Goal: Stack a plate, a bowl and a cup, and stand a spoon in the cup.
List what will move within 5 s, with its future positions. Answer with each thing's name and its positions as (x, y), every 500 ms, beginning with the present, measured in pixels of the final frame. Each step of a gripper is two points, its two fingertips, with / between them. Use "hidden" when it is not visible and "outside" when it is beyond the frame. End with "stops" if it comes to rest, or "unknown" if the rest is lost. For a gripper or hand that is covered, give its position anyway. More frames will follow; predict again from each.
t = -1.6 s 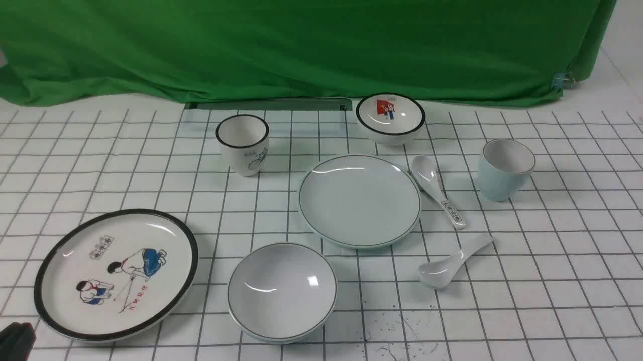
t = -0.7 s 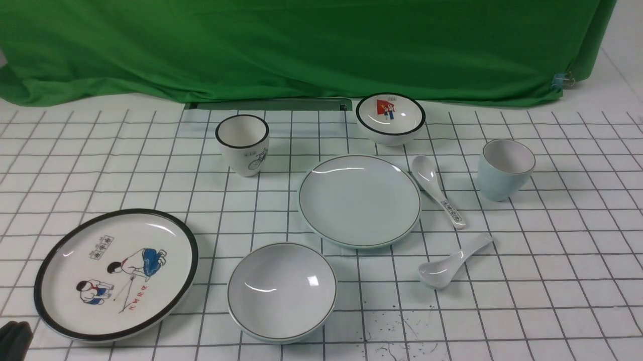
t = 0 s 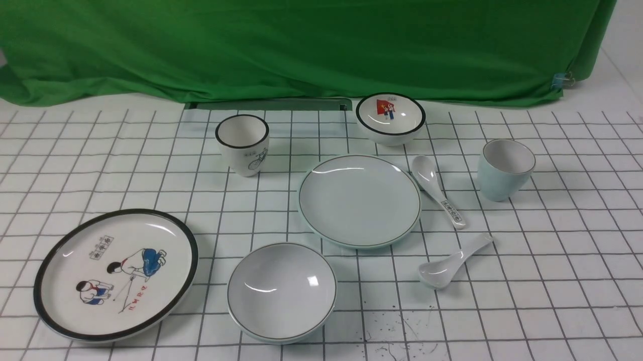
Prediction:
pale blue bowl: (281, 293) (281, 293) (281, 293) (288, 284) (294, 276) (331, 224) (363, 189) stops
pale blue cup: (505, 169) (505, 169) (505, 169) (505, 169) (505, 169) (505, 169) (505, 169) (505, 169) (505, 169) (505, 169) (479, 136)
robot's left gripper: outside outside (113, 159)/(114, 159) (230, 262)/(250, 269) (230, 286)/(250, 295) (301, 181)/(303, 181) (332, 173)/(334, 174) (313, 171)/(335, 179) (286, 53)/(296, 57) (129, 218)/(129, 218) (96, 241)/(96, 241)
robot's right gripper: outside outside outside (528, 318)/(528, 318) (524, 314)/(524, 314) (515, 307)/(517, 306) (512, 306)/(515, 305) (511, 307)/(516, 304) (564, 192)/(599, 186) (519, 154)/(542, 150) (526, 149)/(531, 148)

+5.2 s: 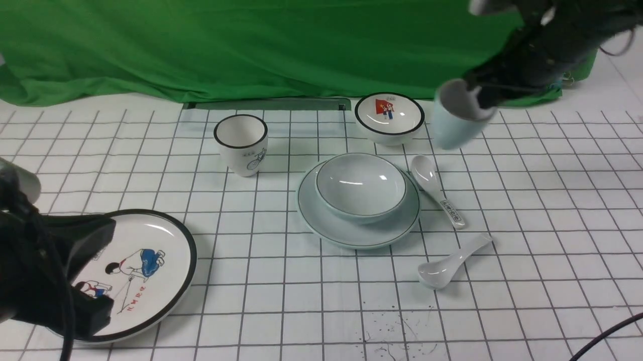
pale blue cup: (461, 114) (397, 154) (359, 177) stops
plain white spoon: (453, 263) (453, 263) (453, 263) (453, 263) (452, 262) (434, 235) (397, 171) (360, 108) (348, 114) (352, 142) (353, 146)
robot's left gripper: (104, 228)/(104, 228) (107, 230)/(107, 230) (108, 231)/(108, 231) (112, 234)/(112, 234) (119, 237)/(119, 237) (120, 238)/(120, 238) (121, 242)/(121, 243) (122, 232)/(122, 232) (122, 231)/(122, 231) (118, 229)/(119, 229) (113, 225)/(114, 225)
robot's right gripper: (469, 97)/(474, 96) (375, 161)/(379, 158) (369, 163)/(385, 155) (433, 155)/(471, 142) (427, 257)/(470, 262) (430, 243)/(469, 246) (456, 254)/(470, 251) (353, 68)/(367, 61) (341, 116)/(354, 110) (347, 115)/(362, 107) (547, 57)/(548, 56)

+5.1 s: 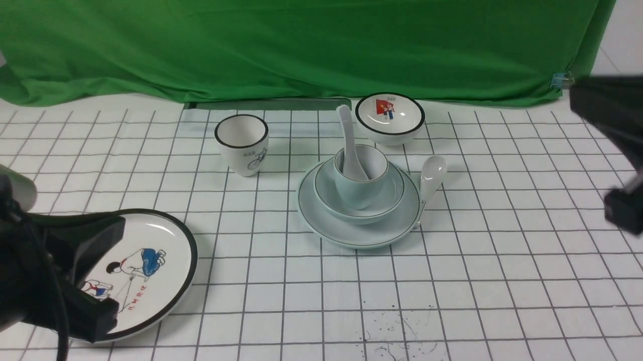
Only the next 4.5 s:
robot's left gripper: (113, 225)/(114, 225) (113, 225)/(114, 225) (114, 224)/(114, 224) (114, 222)/(115, 222) (115, 213)/(116, 213) (110, 218)/(111, 219) (41, 298)/(42, 298) (45, 333)/(45, 333) stops
robot's right gripper: (582, 106)/(583, 106) (567, 342)/(569, 340) (600, 343)/(601, 343) outside outside outside outside outside stops

